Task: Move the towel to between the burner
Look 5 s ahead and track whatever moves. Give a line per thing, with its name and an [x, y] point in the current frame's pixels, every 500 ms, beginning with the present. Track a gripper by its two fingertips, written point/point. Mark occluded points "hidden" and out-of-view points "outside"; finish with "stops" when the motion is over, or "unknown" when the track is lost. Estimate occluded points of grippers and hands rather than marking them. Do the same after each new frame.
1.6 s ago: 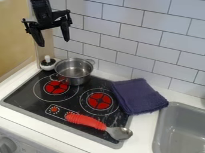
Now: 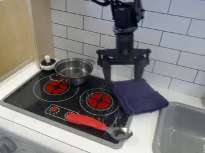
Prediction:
purple towel: [139, 96] [139, 96] [139, 96] [139, 96] [139, 96] [138, 96] [126, 94] [104, 93] [87, 96] [75, 101] [75, 101]
steel pot: [74, 72] [74, 72] [74, 72] [74, 72] [74, 72] [74, 72] [74, 72] [73, 71] [70, 70] stops
red-handled spoon: [99, 126] [99, 126] [99, 126] [99, 126] [99, 126] [99, 126] [99, 126] [99, 126] [98, 127] [95, 130] [95, 130]
black robot gripper: [108, 82]/[138, 81] [125, 86]/[153, 90] [129, 89]/[153, 93] [127, 93]/[150, 96] [125, 96]/[149, 98] [124, 96]/[148, 97] [112, 94]/[135, 94] [90, 92]/[113, 91] [72, 95]/[97, 95] [56, 100]/[83, 100] [47, 97]/[80, 95]

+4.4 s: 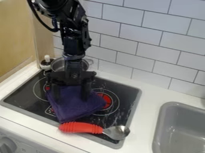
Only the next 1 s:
black robot gripper: [57, 101]/[84, 101] [49, 97]/[81, 96] [55, 85]/[86, 80]

